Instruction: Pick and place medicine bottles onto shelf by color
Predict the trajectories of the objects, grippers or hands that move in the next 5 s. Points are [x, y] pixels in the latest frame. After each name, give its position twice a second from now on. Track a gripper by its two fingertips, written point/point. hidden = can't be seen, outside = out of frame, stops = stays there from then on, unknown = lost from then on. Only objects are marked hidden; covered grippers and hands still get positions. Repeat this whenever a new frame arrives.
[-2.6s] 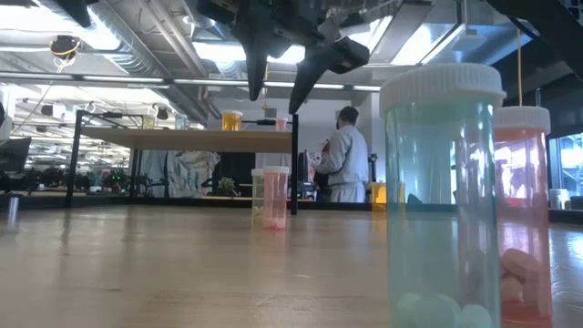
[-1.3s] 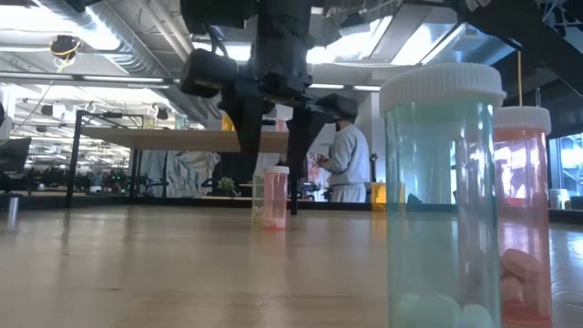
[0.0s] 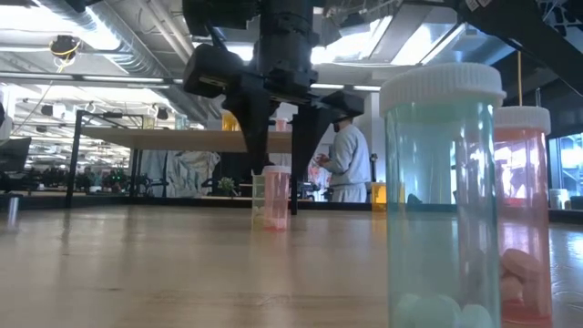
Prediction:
pink pill bottle with white cap: [276, 198] [276, 198] [277, 197] [279, 197] [281, 188] [286, 141] [291, 95] [293, 58] [282, 57] [271, 56] [275, 77]
robot's left gripper: [82, 9]/[82, 9] [82, 9]/[82, 9] [82, 9]/[82, 9] [82, 9]/[82, 9] [82, 9]/[82, 9] [82, 9]/[82, 9] [83, 9]/[83, 9] [97, 4]/[96, 4] [128, 1]/[128, 1] [138, 0]/[138, 0] [143, 10]/[143, 10]
robot's right gripper: [263, 174]/[301, 179] [264, 174]/[302, 179] [268, 175]/[294, 178] [270, 175]/[293, 178] [276, 172]/[299, 176] [292, 118]/[313, 126] [295, 56]/[313, 69] [297, 35]/[309, 48] [275, 40]/[283, 51] [276, 43]/[282, 53] [279, 75]/[286, 82]

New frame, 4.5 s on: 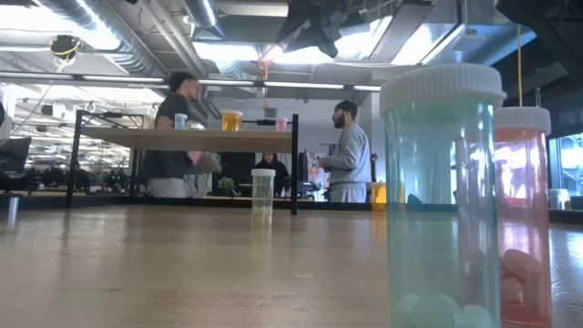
pink pill bottle with white cap: [271, 56] [275, 77] [279, 97] [284, 115] stops
robot's left gripper: [138, 0]/[138, 0] [143, 10]/[143, 10] [147, 15]/[147, 15] stops
robot's right gripper: [276, 43]/[282, 53] [279, 75]/[286, 82] [282, 87]/[289, 92] [286, 102]/[294, 107] [288, 103]/[297, 108] [280, 106]/[289, 110] [281, 106]/[289, 110] [269, 95]/[277, 102] [289, 99]/[295, 105] [284, 101]/[289, 105] [283, 107]/[288, 110]

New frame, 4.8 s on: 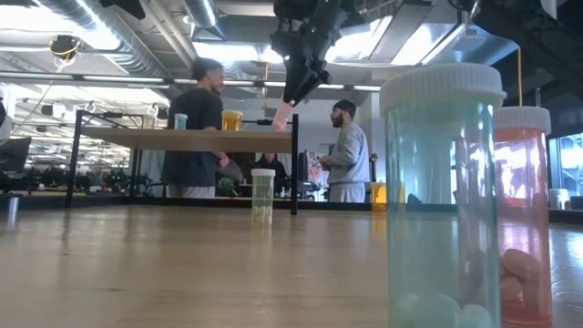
pink pill bottle with white cap: [282, 115] [279, 122] [276, 123] [274, 116] [272, 102] [271, 88] [267, 75] [260, 67] stops
robot's left gripper: [145, 16]/[145, 16] [145, 16]/[145, 16] [146, 17]/[146, 17] [148, 21]/[147, 17] [163, 32]/[163, 29] [196, 23]/[196, 19] [229, 26]/[229, 21] [256, 54]/[256, 50] [258, 60]/[258, 56] [262, 60]/[262, 55] [263, 64]/[263, 60]
robot's right gripper: [285, 103]/[291, 107] [283, 112]/[288, 115] [283, 113]/[288, 116] [281, 108]/[286, 112] [280, 108]/[286, 111] [281, 92]/[285, 97] [277, 65]/[279, 69] [271, 59]/[273, 64] stops

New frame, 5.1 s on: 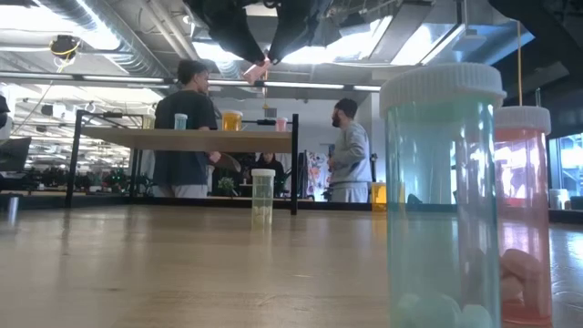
pink pill bottle with white cap: [259, 69] [254, 65] [254, 65] [254, 65] [256, 122] [272, 206] [292, 208] stops
robot's left gripper: [263, 64]/[263, 60] [262, 69]/[262, 66] [262, 68]/[262, 66] [262, 68]/[262, 65] [262, 68]/[262, 65] [262, 68]/[262, 66] [254, 61]/[254, 59] [221, 32]/[221, 30] [207, 39]/[207, 37] stops
robot's right gripper: [268, 58]/[271, 63] [263, 54]/[266, 59] [264, 55]/[266, 59] [264, 55]/[266, 60] [265, 57]/[269, 62] [267, 59]/[270, 63] [284, 46]/[287, 54] [302, 74]/[302, 84] [310, 138]/[309, 143] [330, 175]/[328, 177] [316, 146]/[315, 149]

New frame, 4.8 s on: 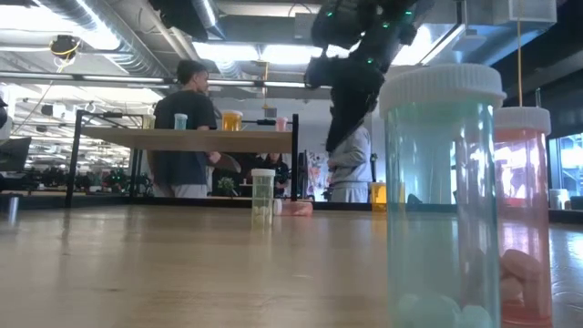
robot's right gripper: [329, 148]/[329, 152] [310, 156]/[307, 154] [305, 186]/[304, 183] [304, 203]/[302, 198] [303, 201]/[302, 195] [304, 213]/[304, 207] [298, 210]/[301, 207] [290, 199]/[296, 198] [291, 198]/[299, 198] [290, 206]/[298, 206] [288, 208]/[296, 207]

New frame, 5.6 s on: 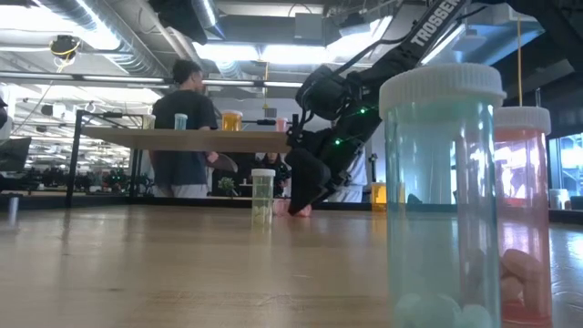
pink pill bottle with white cap: [291, 208] [291, 208] [290, 208] [283, 180] [277, 153] [267, 83] [261, 58] [260, 63] [257, 67] stops
robot's left gripper: [206, 42]/[206, 41] [206, 43]/[206, 41] [206, 42]/[206, 41] [205, 43]/[205, 42] [202, 45]/[202, 44] [203, 45]/[203, 43] [203, 45]/[203, 43] [203, 45]/[203, 43] [206, 51]/[206, 50] [212, 50]/[213, 50] [218, 61]/[219, 62]
robot's right gripper: [291, 214]/[299, 213] [287, 210]/[296, 210] [288, 210]/[294, 210] [288, 208]/[293, 209] [276, 155]/[282, 158] [259, 71]/[264, 78] [262, 50]/[269, 55] [256, 54]/[264, 58] [252, 70]/[261, 73] [249, 66]/[258, 69] [249, 67]/[258, 69]

